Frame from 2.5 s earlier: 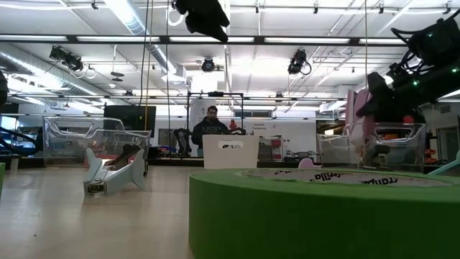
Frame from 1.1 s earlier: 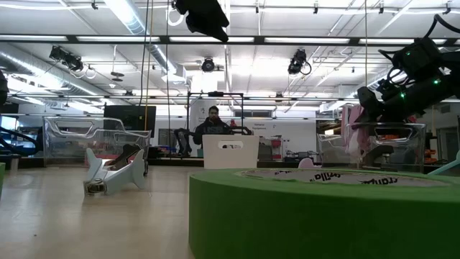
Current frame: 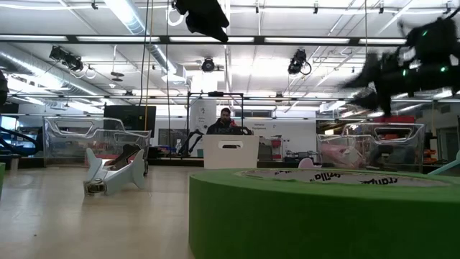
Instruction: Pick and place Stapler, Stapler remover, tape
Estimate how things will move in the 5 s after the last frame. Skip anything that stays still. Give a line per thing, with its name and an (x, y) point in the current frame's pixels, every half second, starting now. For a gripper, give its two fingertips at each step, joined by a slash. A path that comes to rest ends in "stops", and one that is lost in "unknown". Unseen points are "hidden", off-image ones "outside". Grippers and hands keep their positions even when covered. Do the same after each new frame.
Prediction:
teal staple remover: (448, 168) (448, 168) (448, 168) (448, 168) (448, 168) (448, 168) (448, 168) (448, 168) (448, 168) (448, 168) (439, 161)
robot's left gripper: (227, 40)/(227, 26) (215, 51)/(214, 39) stops
robot's right gripper: (337, 85)/(342, 98) (340, 47)/(331, 65) (354, 57)/(346, 74) (417, 94)/(409, 106) (457, 135)/(452, 143) outside outside outside outside outside outside

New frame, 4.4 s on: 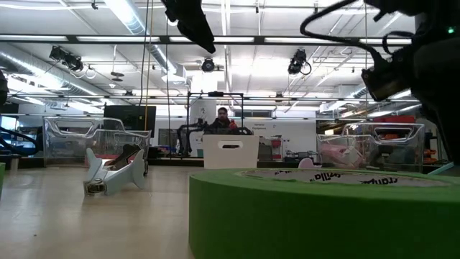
teal staple remover: (448, 168) (447, 169) (409, 131) (370, 92) (291, 71) (252, 70) (240, 85) (236, 107) (232, 129) hidden hidden
robot's left gripper: (214, 51)/(213, 42) (214, 51)/(213, 42) (214, 51)/(213, 42) (214, 51)/(213, 42) (212, 53)/(210, 43) (210, 54)/(210, 43) (212, 53)/(211, 42) (203, 58)/(202, 48) (203, 58)/(202, 48) (198, 61)/(196, 51) (177, 69)/(174, 60)
robot's right gripper: outside outside outside (368, 92)/(367, 95) (282, 71)/(283, 72) (250, 62)/(252, 64) (226, 98)/(228, 100) (233, 125)/(236, 126) (230, 126)/(238, 128) (225, 123)/(235, 129) (225, 110)/(230, 120)

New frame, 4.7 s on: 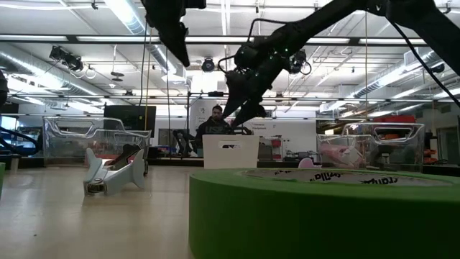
pink staple remover: (307, 168) (307, 168) (307, 168) (307, 168) (307, 168) (310, 168) (312, 168) (302, 110) (293, 53) (272, 23) (247, 28)
robot's left gripper: (187, 66)/(184, 57) (174, 70)/(171, 61) (168, 67)/(163, 59) (179, 66)/(178, 61) (181, 66)/(180, 60) (184, 65)/(184, 59) stops
robot's right gripper: (223, 116)/(231, 125) (233, 108)/(236, 119) (291, 92)/(284, 105) (301, 71)/(290, 80) (311, 142)/(305, 135) (309, 178)/(305, 170) (311, 183)/(311, 182) (311, 140)/(310, 140) (296, 65)/(295, 65) (280, 26)/(279, 27) (247, 36)/(247, 37)

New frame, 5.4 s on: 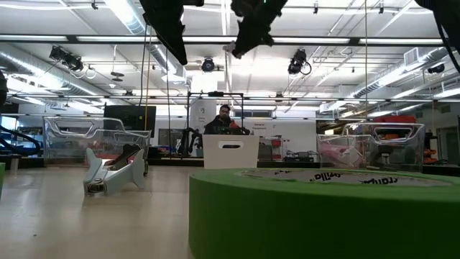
pink staple remover: (233, 49) (239, 90) (240, 108) (239, 119) (235, 123) (232, 121) hidden hidden hidden hidden hidden
robot's left gripper: (185, 64)/(184, 58) (188, 63)/(187, 57) (193, 60)/(193, 54) (193, 60)/(193, 54) (194, 60)/(194, 53) (194, 60)/(194, 53) (194, 60)/(194, 53) (194, 60)/(194, 53) (195, 59)/(195, 53) (196, 59)/(195, 50) (164, 84)/(156, 76)
robot's right gripper: (233, 55)/(234, 56) (237, 96)/(239, 96) (241, 114)/(242, 115) (238, 127)/(239, 127) (237, 129)/(238, 130) (228, 120)/(232, 124) (224, 109)/(230, 114) (242, 21)/(244, 30) outside outside outside

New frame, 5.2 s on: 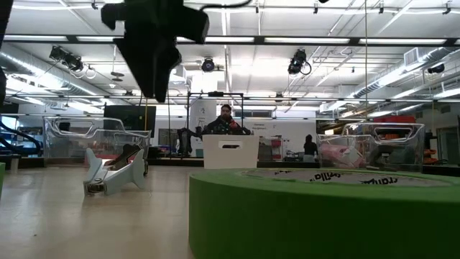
dark brown staple remover: (125, 160) (125, 160) (126, 161) (126, 162) (149, 150) (200, 119) (225, 105) (226, 122) (227, 132) hidden hidden
robot's left gripper: (161, 103)/(149, 99) (138, 140)/(122, 148) (140, 165)/(126, 177) (137, 175)/(130, 180) (149, 167)/(143, 172) (211, 116)/(209, 119) (233, 95)/(237, 93) (231, 125)/(236, 123) (230, 128)/(238, 126) (230, 128)/(237, 126) (224, 128)/(230, 126)

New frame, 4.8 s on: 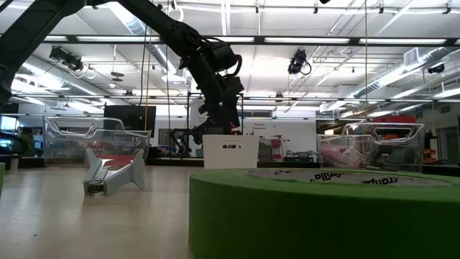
pale blue staple remover: (114, 173) (114, 173) (114, 173) (114, 173) (114, 173) (114, 173) (114, 173) (127, 173) (122, 174) stops
robot's left gripper: (231, 129)/(238, 126) (210, 115)/(214, 111) (192, 89)/(189, 80) (151, 67)/(134, 57) (129, 50)/(99, 37) (115, 106)/(83, 102) (114, 147)/(82, 150) (112, 179)/(82, 183) (119, 170)/(90, 173) (130, 160)/(108, 164) (122, 183)/(94, 188)

